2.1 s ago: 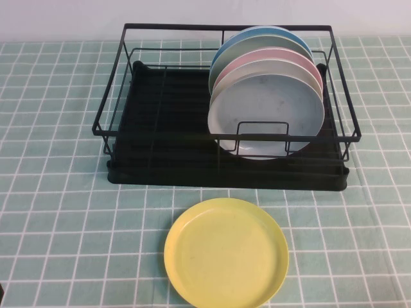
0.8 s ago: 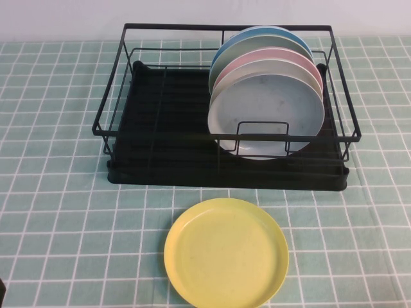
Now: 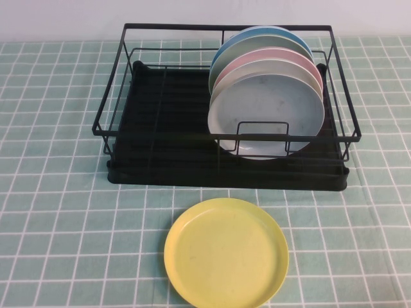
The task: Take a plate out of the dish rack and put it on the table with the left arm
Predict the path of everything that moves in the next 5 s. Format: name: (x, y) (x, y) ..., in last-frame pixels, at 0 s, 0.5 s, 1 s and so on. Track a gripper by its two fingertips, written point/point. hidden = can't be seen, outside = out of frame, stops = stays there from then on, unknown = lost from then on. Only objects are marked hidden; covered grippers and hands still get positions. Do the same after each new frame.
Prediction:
grey plate: (266, 117) (266, 117) (266, 117) (266, 117) (266, 117) (266, 117) (268, 109) (265, 78) (219, 99) (229, 206) (230, 237)
robot's left gripper: outside (15, 233)/(16, 233) (100, 109)/(100, 109) (185, 95)/(192, 109) (233, 74)/(243, 96) (242, 75)/(252, 95) (245, 78)/(248, 83) (246, 24)/(248, 26) (159, 59)/(161, 60) (177, 207)/(179, 207) (179, 222)/(181, 222)

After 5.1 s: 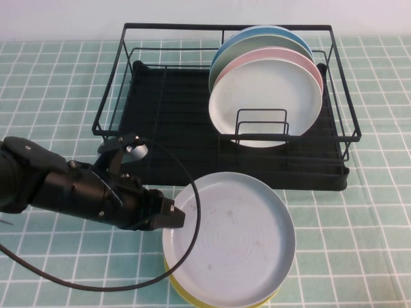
grey plate: (229, 239) (227, 245) (233, 250) (242, 254) stops
robot's left gripper: (180, 220)/(181, 220) (173, 216)/(184, 217) (185, 217)/(199, 221) (147, 161)/(149, 162) (40, 158)/(40, 158) (21, 226)/(21, 227) (27, 240)/(27, 241) (30, 296)/(31, 296) (7, 278)/(7, 278) outside outside

